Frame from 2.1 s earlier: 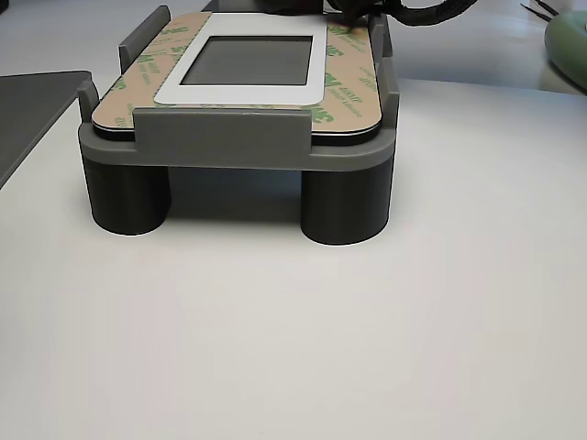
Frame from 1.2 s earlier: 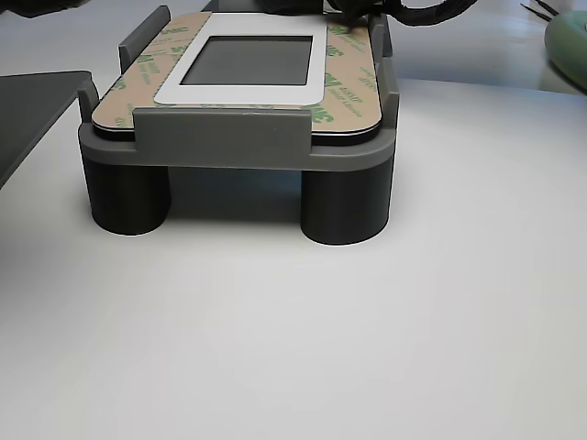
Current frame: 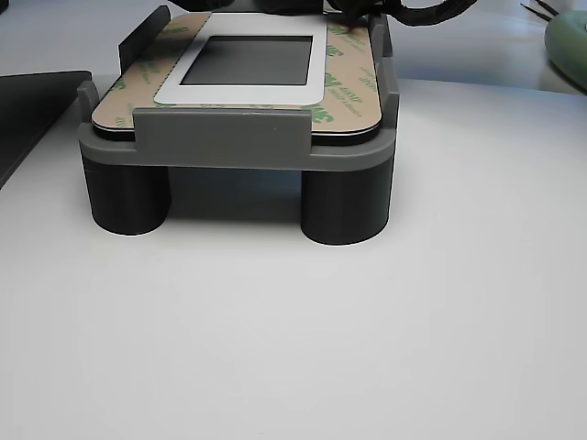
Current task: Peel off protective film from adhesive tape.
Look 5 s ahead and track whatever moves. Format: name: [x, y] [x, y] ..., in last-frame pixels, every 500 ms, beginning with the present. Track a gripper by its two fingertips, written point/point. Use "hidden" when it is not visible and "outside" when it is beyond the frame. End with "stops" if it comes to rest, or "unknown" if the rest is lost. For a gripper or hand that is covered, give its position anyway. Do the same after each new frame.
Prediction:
left gripper: [200, 10]/[226, 5] [207, 17]/[233, 10] [216, 20]/[241, 12] [224, 21]/[246, 14] [225, 26]/[246, 18] stops

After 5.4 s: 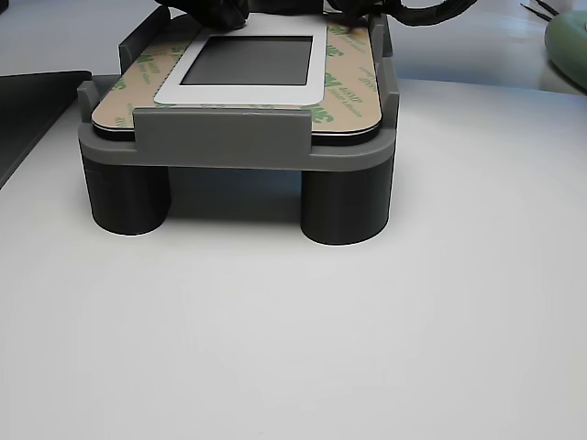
left gripper: [226, 30]/[244, 22] [222, 25]/[242, 19] [219, 20]/[241, 15] [220, 16]/[243, 11] [225, 22]/[245, 16] [227, 27]/[246, 20] [223, 25]/[243, 18] [221, 24]/[241, 17] [224, 23]/[243, 17] stops

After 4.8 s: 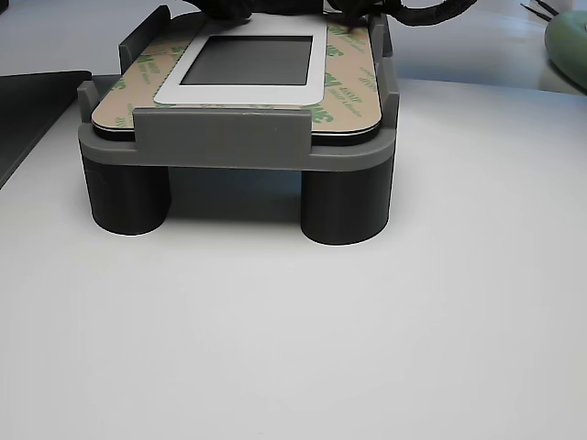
left gripper: [228, 21]/[248, 16] [226, 23]/[244, 17] [223, 25]/[241, 18] [219, 24]/[239, 17] [215, 19]/[236, 13] [211, 16]/[234, 11] [210, 23]/[230, 17] [206, 20]/[227, 14] stops

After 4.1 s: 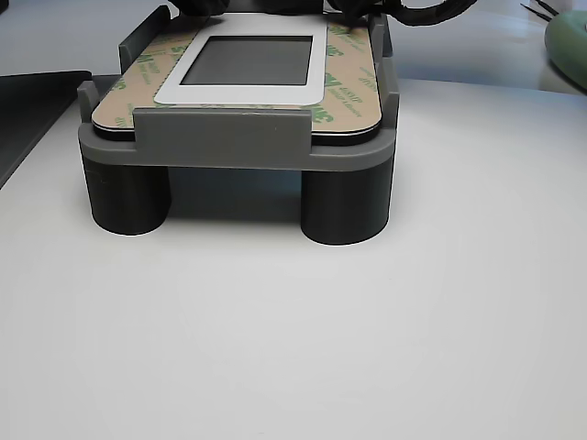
left gripper: [201, 16]/[223, 11] [202, 19]/[224, 13] [203, 22]/[225, 15] [205, 24]/[227, 17] [210, 24]/[231, 17] [215, 25]/[235, 18] [206, 20]/[228, 15] [196, 16]/[220, 11] outside outside outside

